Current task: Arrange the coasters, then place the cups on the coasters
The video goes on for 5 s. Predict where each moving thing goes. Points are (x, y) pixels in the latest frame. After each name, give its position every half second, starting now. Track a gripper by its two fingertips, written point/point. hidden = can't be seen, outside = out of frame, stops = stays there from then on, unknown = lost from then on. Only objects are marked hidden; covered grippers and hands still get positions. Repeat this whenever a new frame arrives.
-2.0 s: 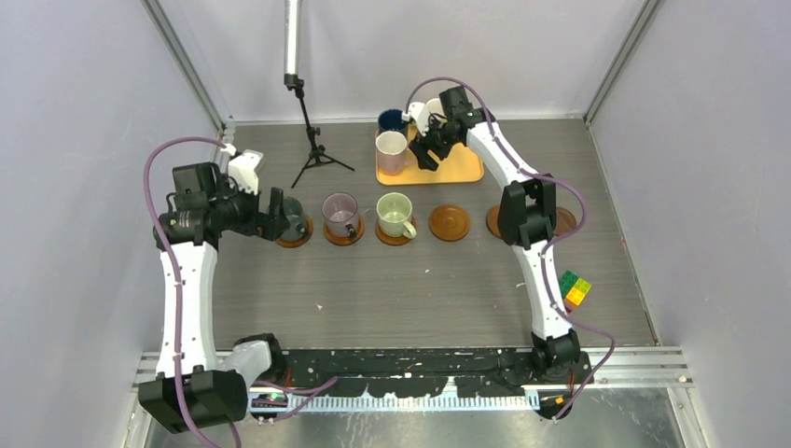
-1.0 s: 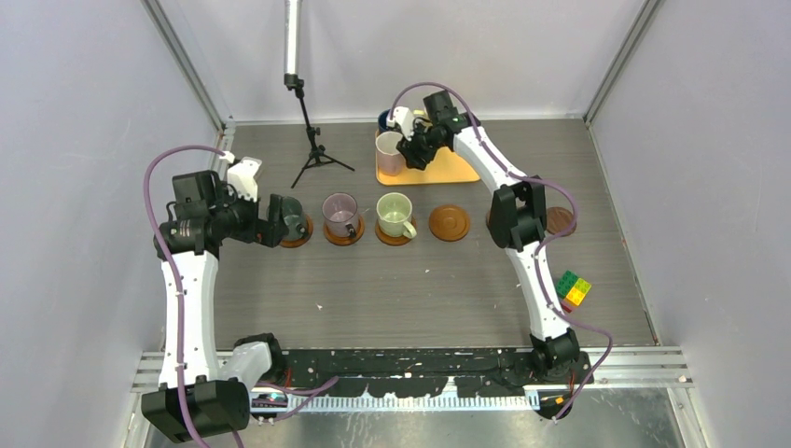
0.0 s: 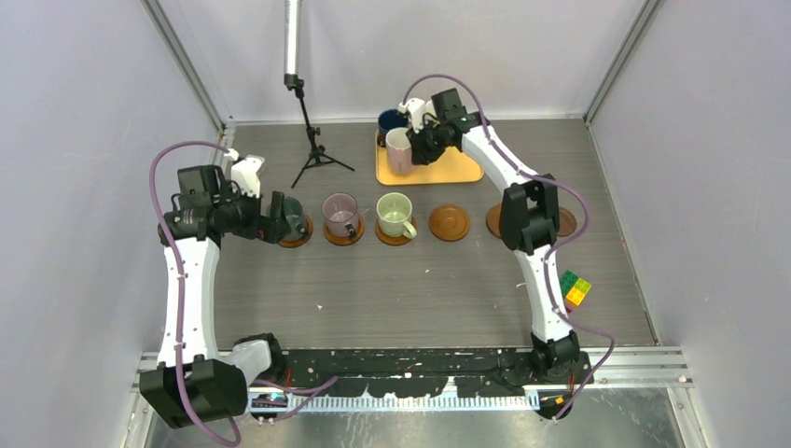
pink mug: (399, 150) (431, 149) (444, 187) (452, 200) (454, 204) stops
robot's left gripper: (256, 219)/(290, 228) (262, 210)/(295, 216) (264, 208)/(297, 214) (263, 208)/(296, 214) (262, 209)/(295, 215) (261, 210)/(295, 215) (262, 210)/(295, 215) (263, 211)/(296, 215) (264, 211)/(297, 216) (281, 210)/(311, 221) (277, 203)/(308, 216)
robot's right gripper: (414, 161)/(417, 158) (449, 169)/(453, 166) (457, 211)/(461, 208) (464, 216)/(468, 213) (464, 221)/(467, 218) (460, 224)/(470, 215) (460, 230)/(471, 218) (467, 227)/(477, 216) (461, 227)/(475, 207) (465, 146)/(484, 136) (486, 148)/(503, 147)

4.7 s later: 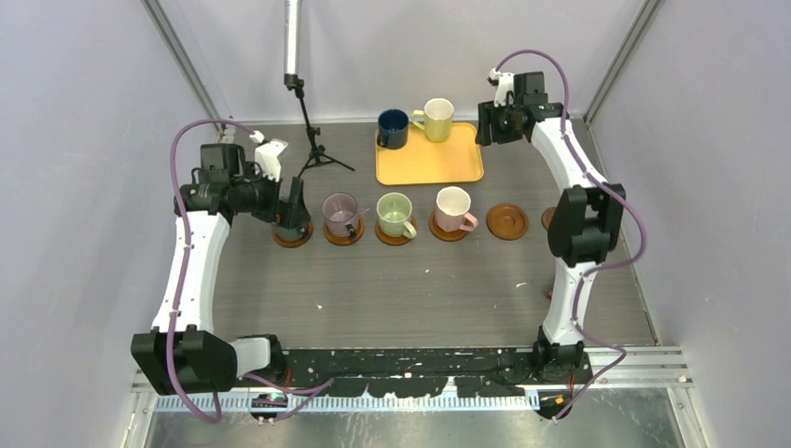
dark blue mug: (392, 129) (392, 129) (392, 129) (397, 130) (444, 131) (453, 130) (454, 130) (454, 130) (454, 130) (459, 130) (462, 129)
pale yellow mug: (436, 119) (436, 119) (436, 119) (440, 120) (488, 124) (499, 124) stops
orange tray: (429, 153) (429, 153) (429, 153) (434, 155) (479, 158) (488, 158) stops
robot's left gripper: (279, 204)/(310, 216) (273, 204)/(304, 218) (271, 210)/(302, 224) (272, 210)/(303, 224) (273, 212)/(304, 225) (275, 219)/(305, 232) (272, 220)/(304, 233) stops
robot's right gripper: (478, 141)/(495, 138) (484, 154)/(501, 153) (476, 162)/(488, 161) (487, 162)/(487, 162) (532, 169)/(532, 169) (548, 152)/(564, 153) (483, 131)/(504, 133) (441, 130)/(463, 131) (443, 135)/(464, 134) (459, 144)/(480, 142) (466, 143)/(478, 143)

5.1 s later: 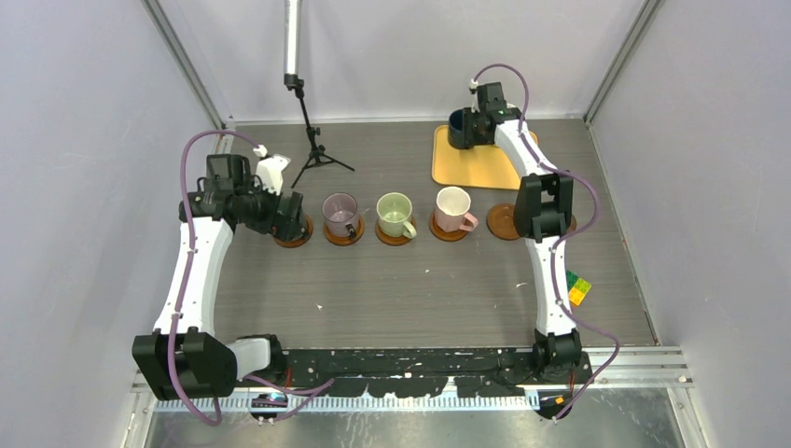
dark blue mug: (462, 129) (463, 127) (479, 138) (495, 160) (507, 190) (512, 207) stops
robot's left gripper: (268, 217)/(300, 231) (268, 218)/(300, 231) (273, 218)/(304, 231) (282, 220)/(312, 232) (291, 219)/(320, 232) (291, 219)/(320, 233) (290, 216)/(319, 229) (290, 215)/(319, 228) (290, 216)/(320, 229) (287, 215)/(317, 229) (283, 214)/(313, 229)
robot's right gripper: (465, 144)/(476, 143) (467, 143)/(471, 142) (485, 153)/(489, 152) (504, 158)/(508, 157) (523, 203)/(527, 200) (523, 222)/(527, 220) (524, 225)/(527, 223) (520, 230)/(530, 223) (521, 218)/(542, 205) (499, 141)/(526, 133) (478, 117)/(504, 108)

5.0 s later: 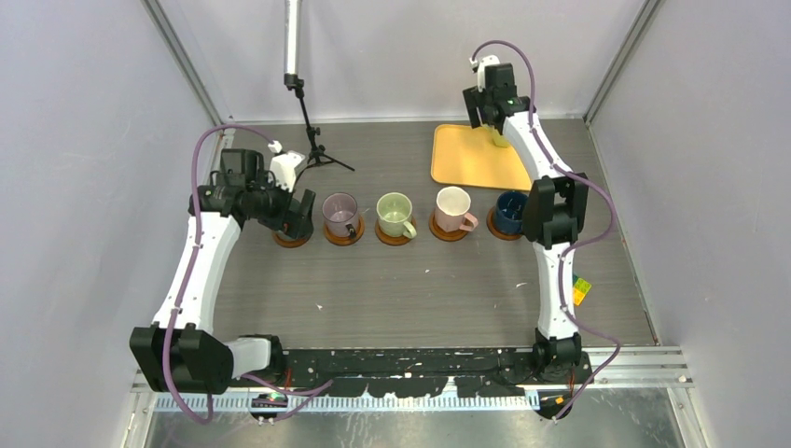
robot's right gripper: (478, 118)/(504, 109) (480, 112)/(505, 102) (478, 113)/(501, 101) (479, 116)/(501, 104) (482, 129)/(504, 116) (489, 125)/(513, 111) (484, 129)/(509, 114) (473, 121)/(497, 106) (471, 111)/(487, 100) (475, 123)/(490, 113) (479, 125)/(492, 116)

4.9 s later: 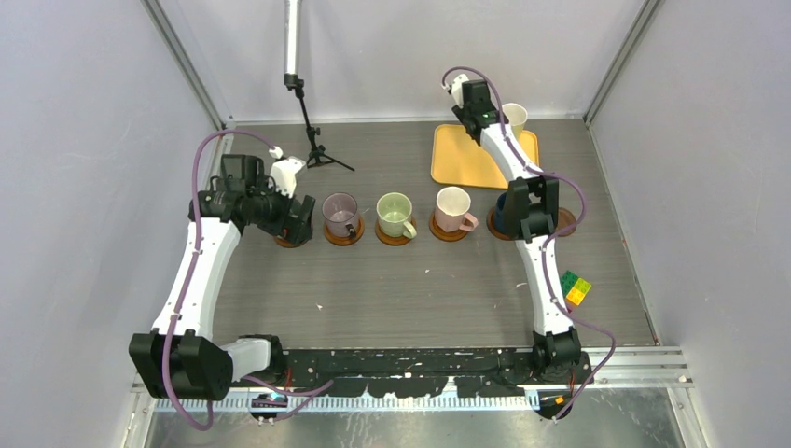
pale yellow mug: (510, 124) (510, 124) (512, 125) (509, 127) (509, 127) (509, 127) (510, 127) (518, 128) (533, 133) (551, 137) (570, 165)
robot's left gripper: (281, 218)/(312, 234) (282, 219)/(312, 235) (283, 219)/(313, 235) (283, 219)/(313, 235) (283, 220)/(313, 236) (281, 221)/(312, 236) (278, 220)/(310, 236) (279, 220)/(310, 236) (286, 218)/(316, 235) (296, 219)/(324, 236) (310, 218)/(336, 237)
robot's right gripper: (479, 124)/(491, 115) (483, 129)/(493, 122) (489, 134)/(498, 127) (486, 123)/(512, 114) (497, 127)/(524, 129) (496, 140)/(520, 144) (506, 138)/(524, 141) (517, 140)/(522, 141) (534, 150)/(539, 150) (554, 149)/(559, 149) (583, 177)/(587, 176)

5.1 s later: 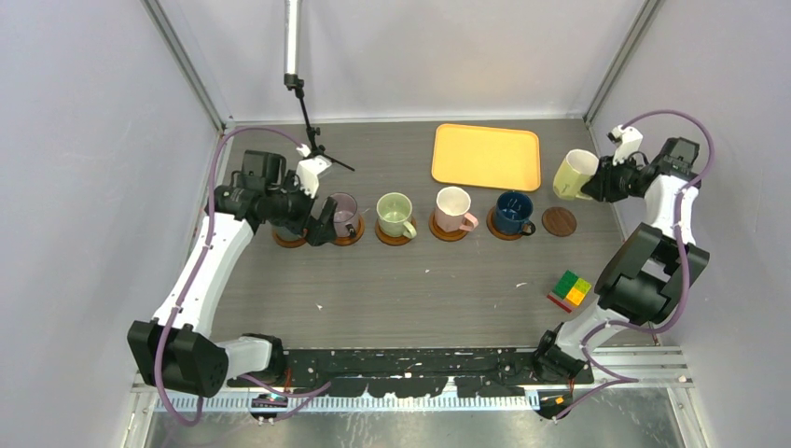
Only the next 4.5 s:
pale yellow mug: (575, 174) (570, 190) (569, 199) (568, 201) (568, 202) stops
robot's left gripper: (311, 216)/(337, 236) (310, 215)/(336, 234) (310, 210)/(336, 230) (310, 212)/(336, 231) (310, 211)/(336, 231) (310, 211)/(336, 230) (309, 212)/(335, 231) (309, 221)/(335, 240) (301, 201)/(331, 219) (273, 232)/(309, 244)
robot's right gripper: (582, 188)/(587, 186) (576, 206)/(580, 204) (578, 212)/(582, 209) (579, 213)/(583, 211) (578, 214)/(582, 212) (581, 220)/(585, 217) (572, 231)/(590, 217) (579, 221)/(599, 206) (554, 174)/(580, 161) (505, 205)/(530, 197)

